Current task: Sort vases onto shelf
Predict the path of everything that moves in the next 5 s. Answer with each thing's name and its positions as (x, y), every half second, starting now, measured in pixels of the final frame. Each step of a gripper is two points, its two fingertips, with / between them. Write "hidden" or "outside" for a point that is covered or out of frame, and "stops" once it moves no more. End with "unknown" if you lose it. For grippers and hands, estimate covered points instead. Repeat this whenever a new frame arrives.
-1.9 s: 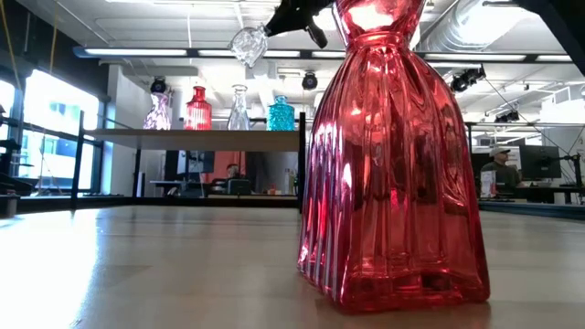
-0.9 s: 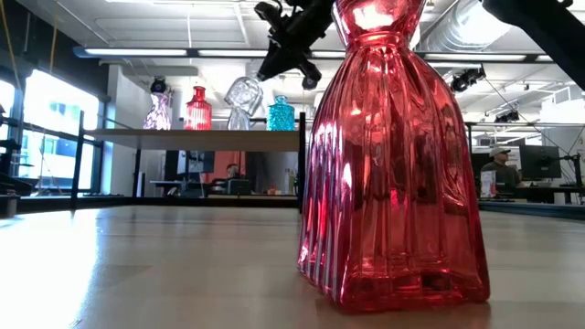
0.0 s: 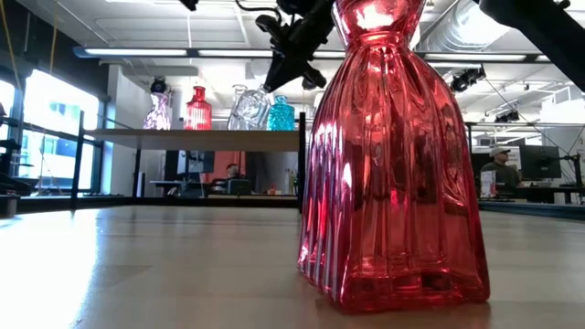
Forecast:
round clear glass vase: (253, 108) (249, 111) (250, 112) (250, 112) (259, 114) (268, 115) (268, 115) (265, 115) (260, 115) (254, 115) (247, 115)
robot's right gripper: (265, 88)/(265, 88) (262, 91)/(262, 91) (264, 93)/(264, 93) (264, 93)/(264, 93) (265, 94)/(268, 96) (263, 89)/(267, 93) (281, 94)/(285, 97) (278, 95)/(282, 98) (279, 104)/(283, 106) (268, 108)/(272, 110) (257, 100)/(261, 103)

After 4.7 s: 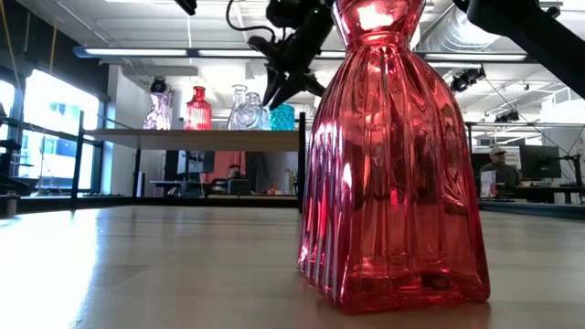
round clear glass vase: (251, 115) (245, 115) (238, 115) (233, 116) stops
robot's left gripper: (192, 16)/(194, 11) (192, 16)/(194, 11) (192, 16)/(194, 11) (192, 16)/(194, 11) (193, 15)/(194, 10) (182, 48)/(184, 44) (195, 62)/(197, 58) (215, 94)/(215, 92) (223, 105)/(224, 104) (227, 109)/(228, 107) (226, 119)/(228, 119)
robot's right gripper: (263, 104)/(267, 107) (254, 98)/(258, 101) (243, 97)/(247, 100) (237, 96)/(241, 99) (235, 94)/(240, 97) (246, 81)/(249, 85) (281, 90)/(284, 93) (303, 72)/(306, 75) (313, 69)/(316, 72) stops

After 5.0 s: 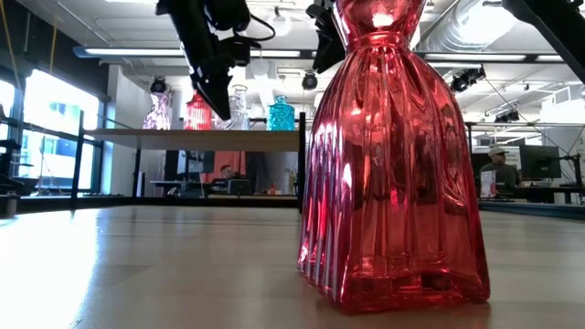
robot's left gripper: (226, 119)/(228, 119) (224, 121)/(226, 121) (208, 99)/(210, 98) (198, 68)/(198, 63) (174, 55)/(172, 48) (156, 29)/(151, 19) (131, 5)/outside outside outside outside outside
robot's right gripper: (314, 70)/(316, 72) (313, 70)/(316, 72) (316, 71)/(320, 73) (321, 65)/(324, 69) (311, 42)/(315, 46) (308, 9)/(314, 15) outside outside outside outside outside

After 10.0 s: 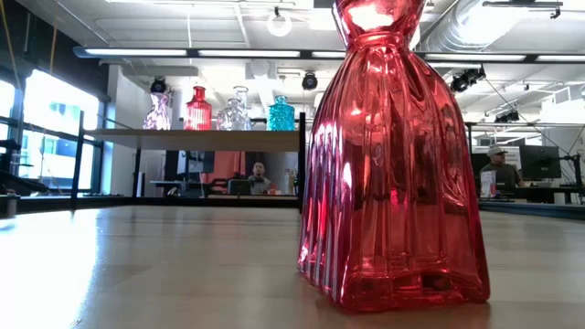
teal textured glass vase: hidden hidden (18, 48) (121, 35) (193, 31) (216, 39) (225, 41) stops
robot's left gripper: outside outside (0, 2)/outside (134, 4)/outside (180, 8)/(180, 4) (200, 22)/(200, 19) (208, 28)/(208, 26) stops
robot's right gripper: outside outside outside outside outside outside outside outside/(242, 1) outside/(243, 3) outside/(241, 2) outside/(250, 10)

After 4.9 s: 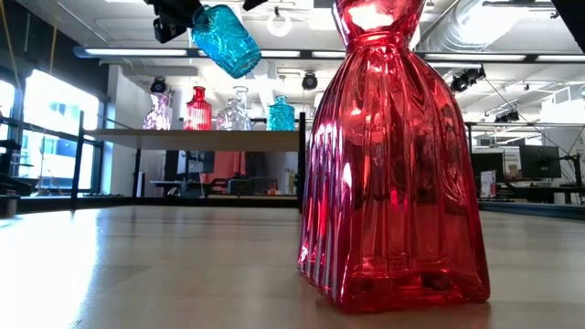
teal textured glass vase: (225, 40) (225, 40) (226, 36) (228, 32) (231, 29) (234, 27) (237, 25) (237, 24) (237, 23) (243, 21) (278, 5)
robot's left gripper: (209, 29)/(209, 27) (209, 30)/(209, 27) (209, 30)/(209, 27) (212, 26)/(212, 23) (212, 23)/(212, 20) (215, 24)/(215, 21) (218, 18)/(218, 15) (217, 17)/(217, 13) (214, 15)/(213, 6) (206, 5)/outside outside
robot's right gripper: outside/(246, 6) outside/(268, 25) outside/(272, 27) outside/(260, 27) (232, 7)/(269, 41) (224, 2)/(250, 37) (217, 14)/(237, 43) (218, 16)/(235, 40) (215, 11)/(234, 37) (223, 14)/(244, 38) outside/(277, 11)

